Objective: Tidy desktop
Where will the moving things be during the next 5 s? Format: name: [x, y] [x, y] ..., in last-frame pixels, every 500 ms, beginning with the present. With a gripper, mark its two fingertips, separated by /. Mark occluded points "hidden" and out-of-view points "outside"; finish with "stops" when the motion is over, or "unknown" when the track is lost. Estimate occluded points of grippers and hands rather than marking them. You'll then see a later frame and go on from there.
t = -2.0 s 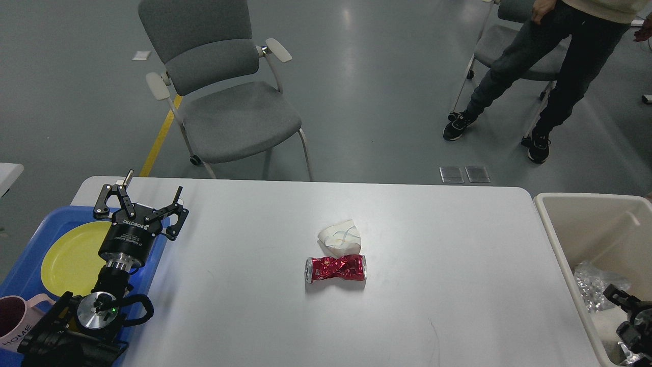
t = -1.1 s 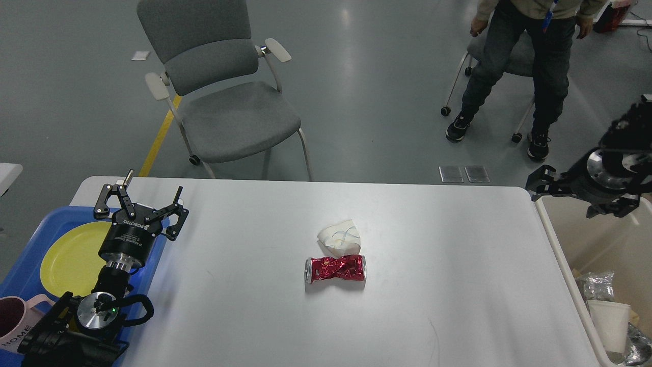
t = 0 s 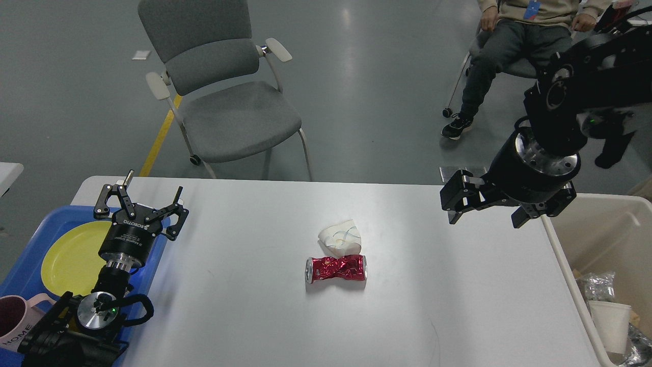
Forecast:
crushed red can: [336, 269] [336, 269] [336, 269] [336, 269] [336, 269] [336, 269] [336, 269] [337, 268] [341, 267] [379, 256] [462, 233]
robot's right gripper: [456, 220]/[514, 222] [434, 237]/[489, 245] [380, 224]/[406, 265] [373, 240]/[383, 281] [354, 248]/[358, 289] [350, 239]/[351, 279] [353, 245]/[356, 283] [352, 254]/[354, 282] [355, 267]/[355, 267] [390, 251]/[390, 251] [475, 199]/[475, 199]

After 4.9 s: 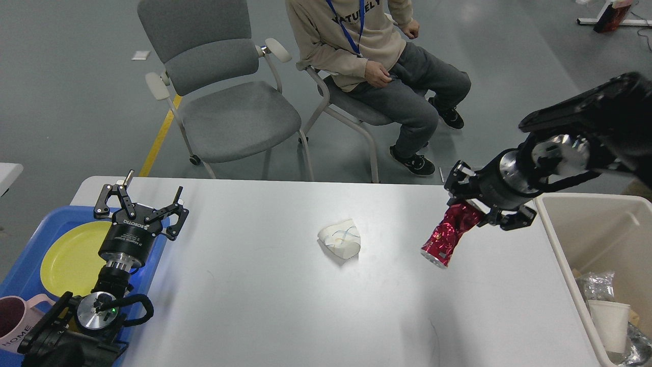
crushed red can: [451, 233] [498, 231] [584, 235] [633, 263] [637, 298] [622, 326] stops
robot's right gripper: [464, 212]/[464, 212] [505, 203]/[505, 203] [597, 212]/[597, 212] outside outside [636, 285]/outside [627, 259]/outside [538, 191]/[594, 199] [476, 211]/[537, 212] [468, 222]/[529, 224] [466, 235]/[526, 235]

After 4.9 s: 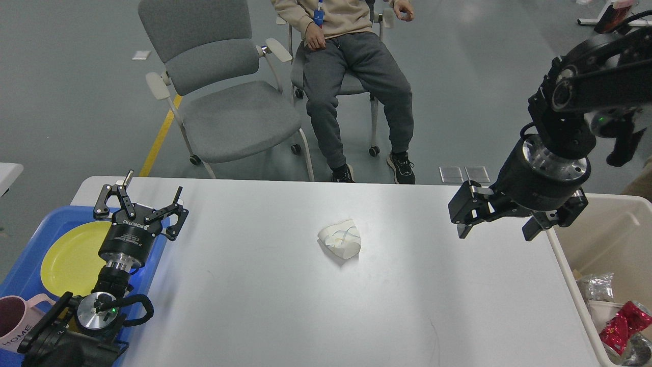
crumpled white paper cup: [340, 239] [340, 239] [340, 239] [340, 239] [340, 239] [340, 239] [340, 239] [338, 237] [342, 233] [365, 221] [437, 200]
robot's right gripper: [466, 233]/[527, 234] [447, 229]/[502, 230] [372, 214]/[405, 238] [343, 223]/[363, 256] [344, 223]/[358, 256] [349, 224]/[362, 256] [347, 232]/[355, 252] [344, 244]/[345, 247] [349, 243]/[349, 243] [380, 228]/[380, 228] [468, 198]/[468, 198]

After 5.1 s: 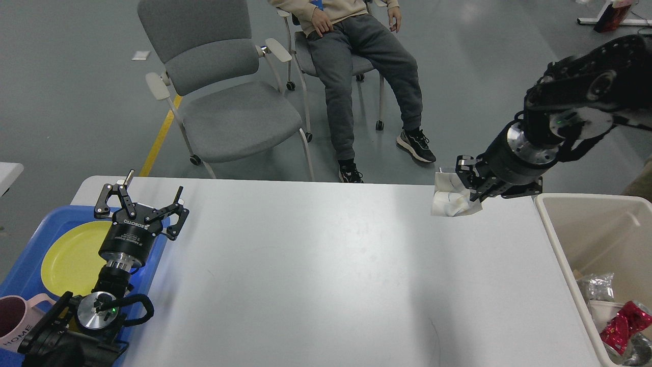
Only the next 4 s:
crumpled white paper cup: [454, 196] [502, 201] [599, 232] [634, 268] [625, 293] [609, 305] [608, 292] stops
robot's right gripper: [485, 196]/[485, 196] [531, 202]/[531, 202] [639, 238]/[639, 238] outside [630, 311]/[634, 314] [620, 293]/outside [640, 265]/outside [614, 181]/[593, 218] [567, 159]/[530, 186]

